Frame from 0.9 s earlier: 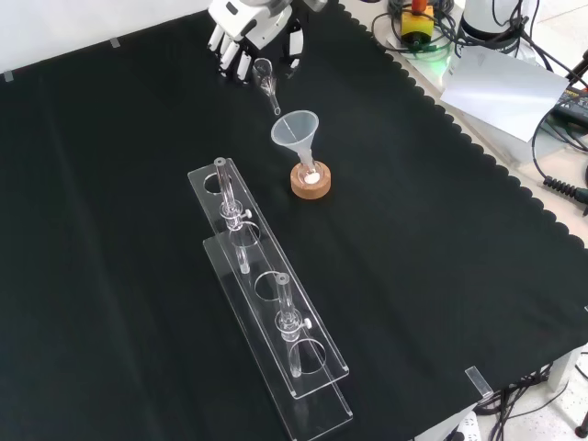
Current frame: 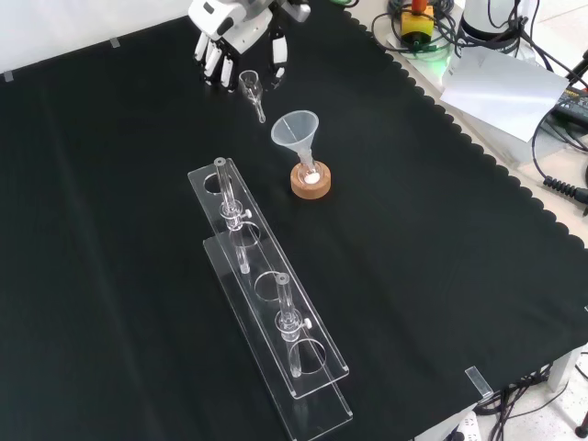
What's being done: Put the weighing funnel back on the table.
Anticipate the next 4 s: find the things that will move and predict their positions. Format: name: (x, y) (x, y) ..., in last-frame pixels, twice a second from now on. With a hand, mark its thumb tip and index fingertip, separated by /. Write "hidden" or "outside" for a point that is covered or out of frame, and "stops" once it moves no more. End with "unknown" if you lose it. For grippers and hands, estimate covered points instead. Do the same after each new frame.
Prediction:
clear glass weighing funnel: (253, 93) (244, 118) (235, 143) (231, 161) (230, 173) (231, 180) stops
white five-fingered robot hand: (273, 86)/(231, 90) (263, 112)/(223, 116) (254, 137)/(214, 143) (249, 155)/(209, 161) (248, 166)/(208, 172) (249, 173)/(210, 178) (249, 174)/(210, 179) (248, 170)/(204, 177) (247, 164)/(197, 175)

